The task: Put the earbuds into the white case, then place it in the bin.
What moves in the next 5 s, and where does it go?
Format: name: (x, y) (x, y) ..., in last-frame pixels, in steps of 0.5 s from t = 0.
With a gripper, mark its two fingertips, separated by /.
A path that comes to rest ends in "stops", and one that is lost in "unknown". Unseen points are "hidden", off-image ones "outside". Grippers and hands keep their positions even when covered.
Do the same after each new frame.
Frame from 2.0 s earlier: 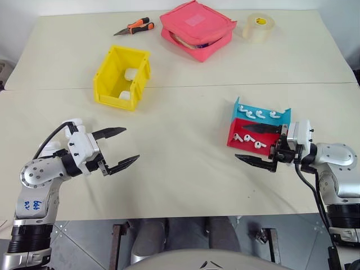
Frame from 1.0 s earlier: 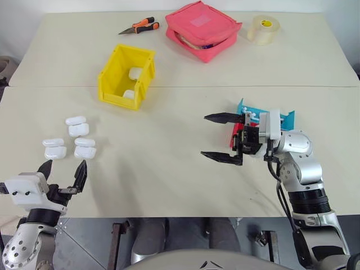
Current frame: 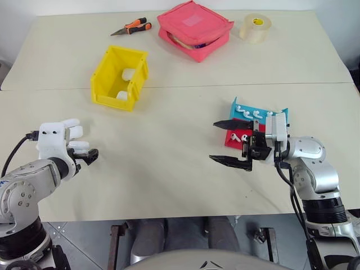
white earbud charging case: (79, 151) (79, 153) (78, 155) (77, 157) (101, 148) (163, 127) (202, 126) (208, 135) stops
left gripper: (64, 150)/(97, 150) (65, 152)/(95, 152) (65, 155)/(93, 155) (65, 159)/(91, 158) (90, 148)/(114, 151) (159, 118)/(176, 139) (201, 114)/(213, 141) (210, 122)/(218, 151) stops
right gripper: (213, 124)/(209, 156) (213, 123)/(209, 154) (214, 122)/(209, 154) (213, 123)/(208, 154) (220, 121)/(213, 153) (250, 120)/(239, 151) (281, 139)/(264, 167) (285, 139)/(270, 166) (279, 140)/(270, 165) (278, 140)/(271, 160) (277, 141)/(272, 155)

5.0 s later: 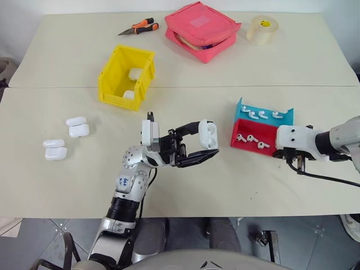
white earbud charging case: (208, 134) (208, 134) (207, 134) (207, 134) (206, 135) (201, 134) (197, 128) (198, 127) (198, 127) (200, 128) (195, 128)
white earbud: (263, 145) (263, 145) (263, 145) (263, 145) (259, 144) (244, 128) (220, 110) (204, 115) (204, 116) (204, 120) (200, 122)
left gripper: (210, 123)/(219, 150) (209, 122)/(219, 150) (209, 122)/(218, 149) (209, 122)/(218, 149) (208, 123)/(217, 150) (204, 123)/(211, 150) (199, 118)/(206, 145) (200, 117)/(207, 144) (200, 118)/(207, 144) (201, 119)/(209, 146) (197, 118)/(205, 144)
right gripper: (277, 141)/(272, 155) (272, 139)/(269, 154) (266, 138)/(264, 152) (260, 137)/(259, 150) (256, 139)/(255, 147) (244, 123)/(240, 132) (221, 104)/(214, 113) (204, 108)/(198, 117) (203, 109)/(198, 118) (206, 107)/(199, 125) (234, 111)/(221, 141)

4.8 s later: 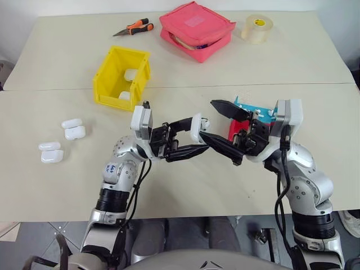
white earbud charging case: (200, 129) (188, 127) (188, 130) (193, 132) (195, 132) (194, 132) (194, 132) (194, 132) (198, 128) (201, 123) (202, 119)
white earbud: (205, 124) (192, 120) (191, 124) (195, 126) (197, 126) (196, 125) (196, 125) (196, 125) (200, 122) (204, 118) (205, 114)
white earbud: (259, 114) (263, 115) (263, 115) (262, 114) (262, 118) (261, 120) (260, 120) (259, 119) (261, 105) (240, 104) (216, 111)
white earbud: hidden (281, 153) (281, 153) (281, 153) (276, 158) (273, 161) (271, 161) (271, 161) (272, 161) (273, 162) hidden
red and blue tray: (259, 128) (263, 129) (263, 129) (262, 129) (260, 133) (258, 136) stops
left gripper: (201, 119)/(209, 146) (191, 116)/(199, 142) (189, 119)/(199, 144) (193, 120)/(203, 146) (195, 120)/(206, 146) (194, 120)/(205, 146) (194, 120)/(205, 146) (194, 120)/(205, 146) (198, 116)/(208, 143) (201, 113)/(211, 138) (202, 110)/(213, 134)
right gripper: (210, 101)/(199, 132) (268, 125)/(254, 154) (282, 115)/(269, 141) (279, 101)/(267, 125) (265, 102)/(260, 123) (264, 110)/(259, 127) (261, 113)/(257, 124) (257, 115)/(255, 121) (261, 100)/(258, 106) (241, 95)/(238, 101) (218, 101)/(215, 106)

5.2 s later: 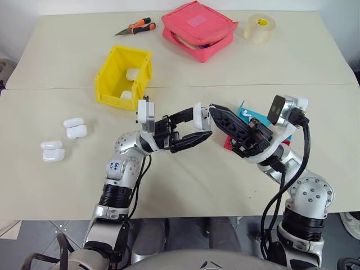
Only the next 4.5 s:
white earbud charging case: (202, 118) (200, 115) (199, 119) (195, 117) (196, 129) (197, 138) (183, 130) (143, 112) (130, 93) (120, 75)
white earbud: (210, 114) (205, 118) (202, 121) (200, 123) hidden hidden hidden hidden hidden hidden
left gripper: (202, 109)/(213, 132) (201, 106)/(211, 130) (200, 111)/(209, 134) (196, 109)/(206, 132) (198, 118)/(205, 142) (199, 127)/(202, 150) (183, 119)/(189, 142) (138, 103)/(153, 119) (123, 83)/(142, 94) (110, 67)/(134, 74)
right gripper: (211, 104)/(209, 109) (206, 109)/(204, 114) (204, 114)/(200, 121) (224, 113)/(217, 130) (202, 124)/(199, 133) (201, 136)/(200, 140) (222, 136)/(220, 140) (247, 130)/(243, 138) (252, 119)/(238, 137) (257, 107)/(235, 136)

